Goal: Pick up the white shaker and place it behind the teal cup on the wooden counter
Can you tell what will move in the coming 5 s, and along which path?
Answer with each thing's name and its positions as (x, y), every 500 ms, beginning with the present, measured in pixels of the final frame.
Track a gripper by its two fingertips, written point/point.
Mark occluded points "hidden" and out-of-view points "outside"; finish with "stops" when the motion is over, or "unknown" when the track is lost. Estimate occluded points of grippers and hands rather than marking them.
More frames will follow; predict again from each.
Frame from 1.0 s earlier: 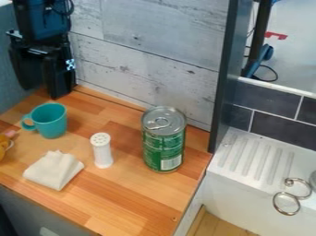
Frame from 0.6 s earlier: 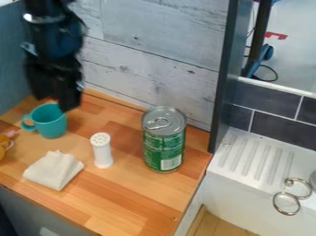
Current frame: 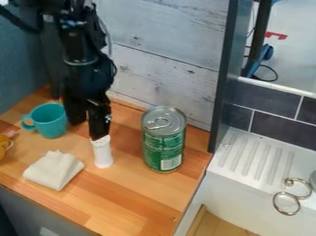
white shaker: (102, 150) (102, 150) (104, 153) (104, 153) (94, 129) (68, 81) (45, 77) (42, 90) (41, 95) (41, 99) (40, 100)
black robot gripper: (76, 124)/(99, 138) (87, 135)/(109, 149) (83, 146)/(106, 162) (87, 151)/(106, 164) (79, 134)/(96, 138) (53, 95)/(72, 88) (30, 81)/(50, 84) (27, 94)/(48, 95) (25, 98)/(50, 96) (22, 102)/(52, 97) (26, 107)/(56, 106)

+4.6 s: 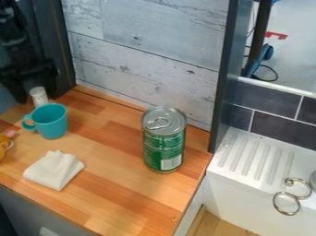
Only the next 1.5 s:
black robot gripper: (22, 102)/(52, 98) (27, 109)/(57, 108) (33, 115)/(63, 118) (38, 120)/(67, 126)

